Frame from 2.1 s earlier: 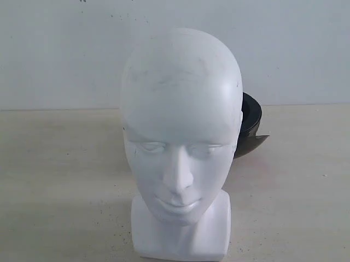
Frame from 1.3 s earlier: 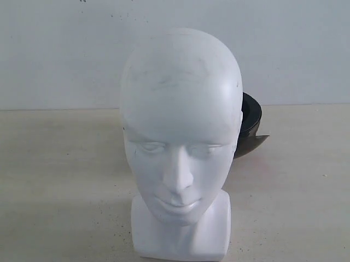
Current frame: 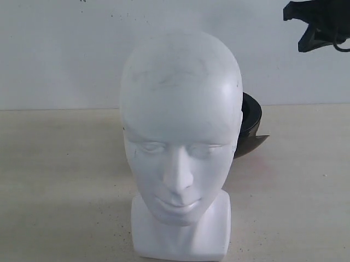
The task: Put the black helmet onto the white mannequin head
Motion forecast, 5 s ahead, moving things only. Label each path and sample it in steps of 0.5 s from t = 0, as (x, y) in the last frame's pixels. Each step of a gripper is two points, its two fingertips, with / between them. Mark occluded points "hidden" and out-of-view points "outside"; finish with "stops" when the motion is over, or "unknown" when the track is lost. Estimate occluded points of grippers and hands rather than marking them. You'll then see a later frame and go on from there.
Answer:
black helmet with tinted visor: (214, 122) (214, 122) (214, 122) (214, 122) (212, 121) (238, 126) (270, 132) (291, 167) (295, 177) stops
right gripper: (299, 51)/(302, 51) (269, 82)/(287, 81) (240, 98)/(279, 95) (235, 106)/(267, 105) (240, 113)/(254, 111) (269, 116)/(281, 115) (304, 119)/(319, 118) (345, 164)/(349, 164) (349, 184)/(349, 184) (349, 188)/(349, 188) (349, 161)/(349, 161)

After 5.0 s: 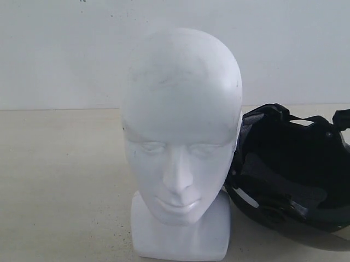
black helmet with tinted visor: (293, 177) (293, 177) (293, 176) (293, 176) (293, 176) (293, 176) (293, 176) (293, 176) (318, 136) (340, 64) (349, 18)
right gripper: (349, 161)/(349, 161) outside outside (343, 163)/(341, 188) (324, 173)/(317, 206) (305, 184)/(294, 225) (288, 186)/(277, 222) (270, 188)/(264, 212) (296, 147)/(291, 164) (329, 78)/(324, 97) (345, 29)/(342, 46)

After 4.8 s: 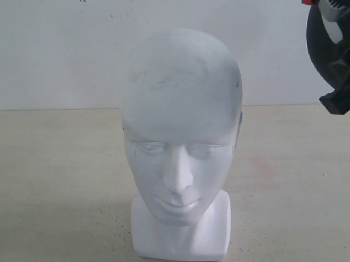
black helmet with tinted visor: (349, 27) (349, 5) (349, 0) hidden hidden hidden (124, 4) (75, 23) (34, 39) (35, 39) (42, 42)
right gripper: (343, 44)/(337, 63) (349, 7)/(348, 22) outside outside outside outside outside outside (112, 1)/(96, 0) (121, 8)/(105, 2) (132, 8)/(116, 1)

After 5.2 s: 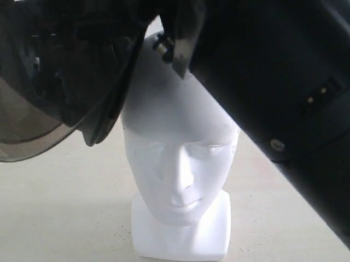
black helmet with tinted visor: (46, 44) (78, 49) (113, 59) (141, 76) (159, 101) (163, 106) stops
right gripper: (137, 5)/(120, 0) (162, 12)/(146, 4) (198, 17)/(186, 8) (224, 22)/(214, 11) outside outside outside (291, 63)/(299, 81) outside outside outside

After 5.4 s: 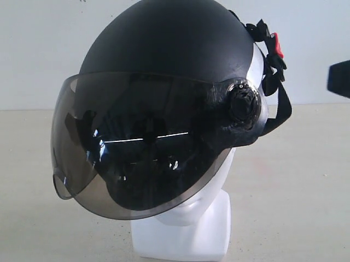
black helmet with tinted visor: (163, 106) (163, 106) (163, 106) (163, 106) (163, 106) (163, 106) (171, 99) (178, 96) (180, 100) (180, 102) (180, 105)
right gripper: (329, 70)/(328, 87) (316, 59)/(313, 81) (302, 49)/(298, 74) (330, 29)/(329, 54) (296, 74)/(299, 91) (259, 91)/(260, 106) (255, 85)/(256, 102) (266, 71)/(267, 91) (274, 54)/(277, 81) (285, 43)/(288, 73) (306, 33)/(307, 63)
left gripper: outside outside outside outside outside outside outside outside (133, 41)/(134, 61) (138, 47)/(139, 67) (154, 62)/(154, 81)

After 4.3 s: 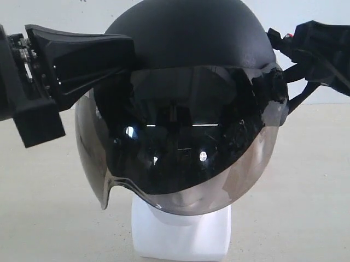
black helmet with tinted visor: (180, 102) (180, 104) (180, 106) (179, 109) (179, 110) (178, 110) (179, 110) (179, 110) (182, 112) stops
right gripper: (276, 46)/(280, 77) (297, 37)/(299, 67) (318, 27)/(318, 56) (335, 20)/(334, 48) outside outside (233, 16)/(238, 33) (258, 27)/(263, 42) (263, 37)/(268, 51) (263, 46)/(268, 60) (271, 25)/(275, 39)
left gripper: (132, 41)/(133, 61) (148, 56)/(148, 75) (163, 70)/(163, 89) (176, 80)/(176, 99) (174, 65)/(173, 85) (140, 33)/(140, 52) (92, 11)/(92, 27) (78, 27)/(77, 42) (85, 35)/(85, 50) (98, 41)/(99, 56) (87, 30)/(88, 47)

